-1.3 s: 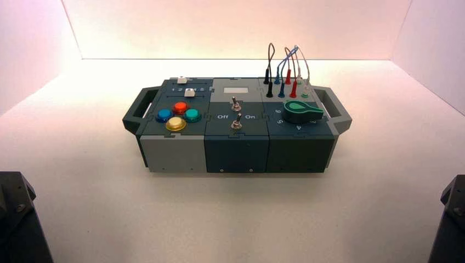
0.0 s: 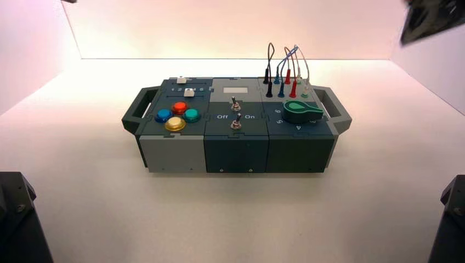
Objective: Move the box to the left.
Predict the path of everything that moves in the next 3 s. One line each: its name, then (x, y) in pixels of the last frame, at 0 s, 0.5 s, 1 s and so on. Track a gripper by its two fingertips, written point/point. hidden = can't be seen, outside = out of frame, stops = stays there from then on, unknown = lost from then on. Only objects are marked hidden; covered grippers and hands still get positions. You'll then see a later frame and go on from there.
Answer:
control box with buttons and wires: (236, 122) (236, 122) (236, 122) (219, 123) (193, 125) (161, 128) (142, 130)
robot's right gripper: (417, 38)/(418, 38) (375, 97)/(376, 97) (345, 105)/(346, 105) (338, 112)/(338, 112) (303, 113)/(303, 113) (264, 115)/(264, 115) (266, 98)/(267, 98)

